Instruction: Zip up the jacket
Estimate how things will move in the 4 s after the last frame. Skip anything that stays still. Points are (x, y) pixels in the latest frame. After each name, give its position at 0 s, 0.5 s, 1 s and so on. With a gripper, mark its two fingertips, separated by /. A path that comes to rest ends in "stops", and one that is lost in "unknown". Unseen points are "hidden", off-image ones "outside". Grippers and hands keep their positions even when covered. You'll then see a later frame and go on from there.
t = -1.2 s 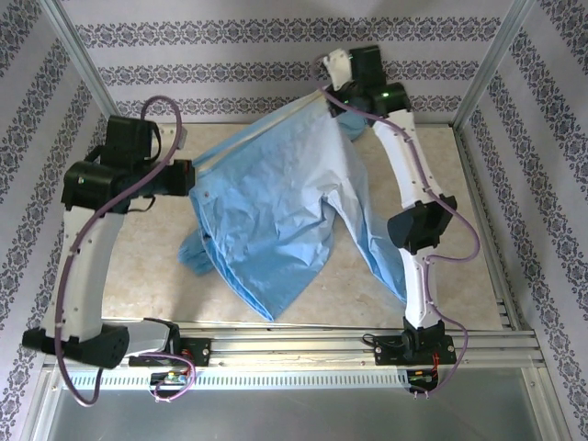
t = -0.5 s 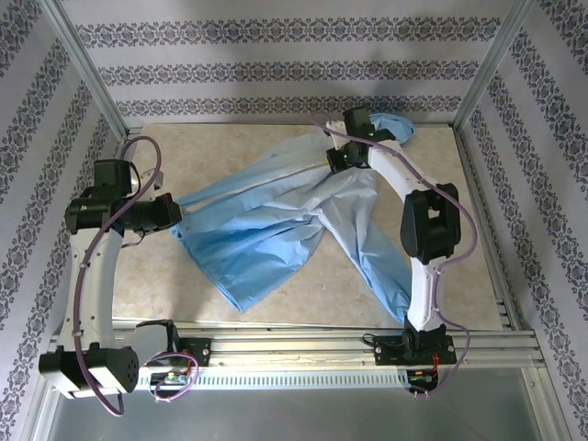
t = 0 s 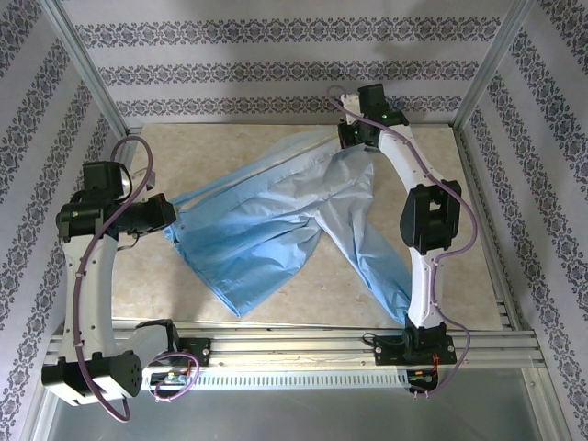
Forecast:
robot's left gripper: (173, 215)/(173, 215) (172, 212)/(172, 212) (173, 211)/(173, 211) (144, 230)/(168, 220) (142, 215)/(175, 205) (157, 219)/(189, 215) (169, 215)/(200, 213) (173, 209)/(204, 209) (174, 208)/(204, 208)
robot's right gripper: (345, 135)/(345, 135) (373, 128)/(373, 128) (374, 128)/(374, 128) (385, 134)/(409, 130) (394, 172)/(429, 171) (382, 205)/(415, 206) (379, 203)/(411, 203) (384, 196)/(416, 198) (383, 197)/(415, 198)

